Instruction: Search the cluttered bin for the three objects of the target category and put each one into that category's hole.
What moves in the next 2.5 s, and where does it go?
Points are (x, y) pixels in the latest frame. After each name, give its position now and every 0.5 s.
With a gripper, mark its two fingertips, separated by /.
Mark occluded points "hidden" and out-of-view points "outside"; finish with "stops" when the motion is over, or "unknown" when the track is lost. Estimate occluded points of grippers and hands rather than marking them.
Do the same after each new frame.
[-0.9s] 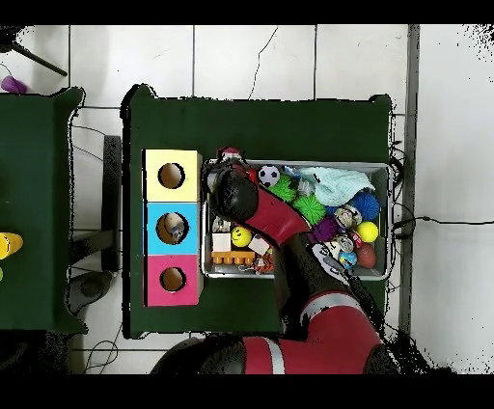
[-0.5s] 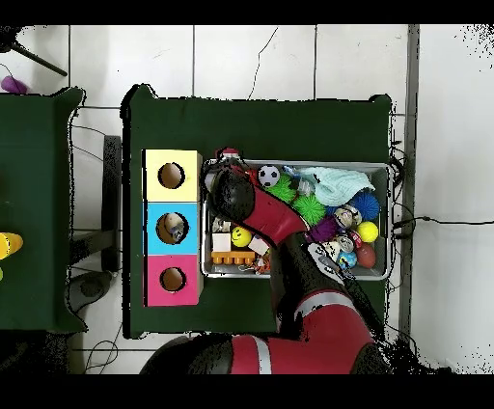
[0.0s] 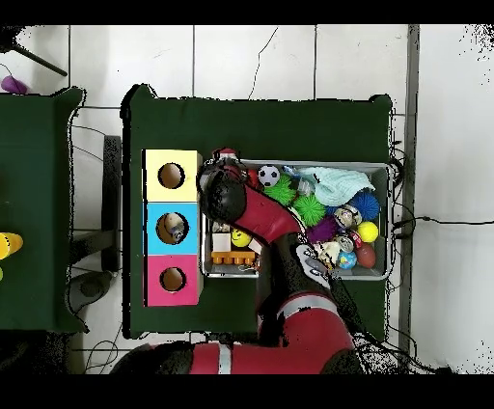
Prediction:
gripper: (230, 151)/(231, 166) (222, 151)/(224, 166) (219, 153)/(222, 169) (226, 164)/(227, 179) (225, 209)/(227, 225) (209, 264)/(213, 282)

